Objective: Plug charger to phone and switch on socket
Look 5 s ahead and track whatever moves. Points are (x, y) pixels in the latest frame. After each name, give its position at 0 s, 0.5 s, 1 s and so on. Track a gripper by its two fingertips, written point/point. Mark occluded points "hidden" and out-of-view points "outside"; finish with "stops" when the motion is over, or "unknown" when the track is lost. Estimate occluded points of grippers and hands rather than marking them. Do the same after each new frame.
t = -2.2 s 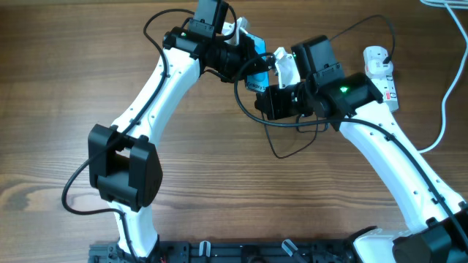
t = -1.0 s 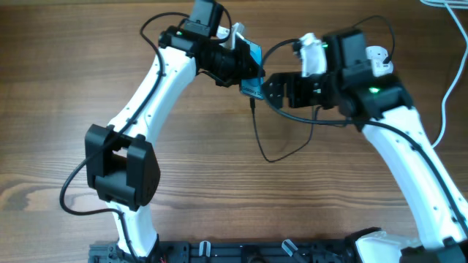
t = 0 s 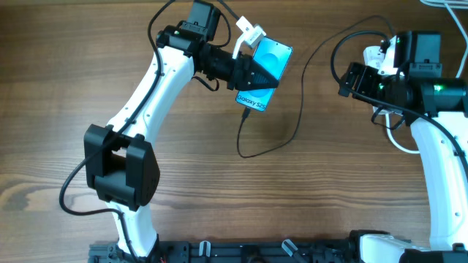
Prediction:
blue Galaxy smartphone: (264, 74) (254, 81) (244, 88) (252, 90) (261, 92) stops
black charging cable: (303, 91) (303, 93) (303, 95) (310, 96) (317, 96) stops
robot's left gripper: (277, 82)/(277, 83) (266, 92)/(267, 92) (250, 91)/(251, 91) (248, 93)/(252, 93) (246, 92)/(258, 91) (194, 72)/(205, 67) (177, 76)/(204, 64) stops
robot's right gripper: (342, 81)/(380, 94) (342, 81)/(380, 94) (342, 81)/(380, 94) (342, 81)/(380, 94) (342, 81)/(380, 94) (342, 81)/(380, 94) (342, 81)/(379, 94) (387, 34)/(388, 34) (431, 30)/(438, 34) (431, 30)/(462, 53) (418, 52)/(443, 74)

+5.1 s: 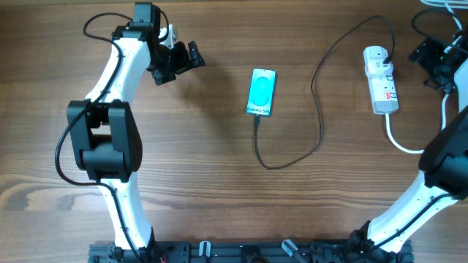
robot's right gripper: (415, 55)/(440, 78) (401, 75)/(426, 97) (395, 77)/(420, 99) (395, 79)/(421, 98) (394, 77)/(422, 96) (395, 76)/(423, 95) (392, 77)/(419, 95) (397, 83)/(426, 100) (403, 66)/(433, 86) (402, 65)/(431, 85) (438, 34)/outside

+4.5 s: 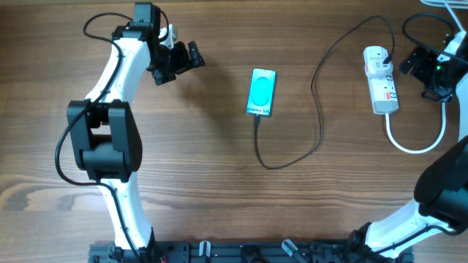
robot's left gripper: (177, 76)/(204, 64) (177, 76)/(204, 64) (177, 76)/(204, 64) (177, 76)/(204, 64) (177, 76)/(204, 64) (177, 76)/(204, 64) (171, 48)/(202, 37) (68, 127)/(125, 129) (70, 143)/(120, 146) (80, 132)/(127, 143) (113, 127)/(150, 131)
robot's right gripper: (402, 65)/(431, 85) (440, 33)/outside (392, 82)/(425, 101) (314, 136)/(345, 128) (322, 145)/(356, 138) (330, 140)/(369, 130) stops

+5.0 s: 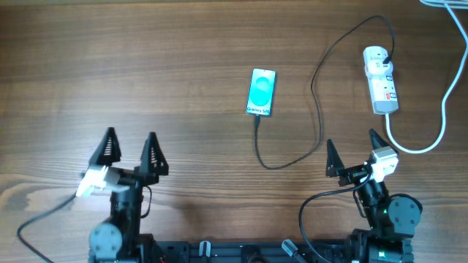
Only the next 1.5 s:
robot's left gripper: (113, 127)/(150, 131) (130, 141)/(163, 137) stops

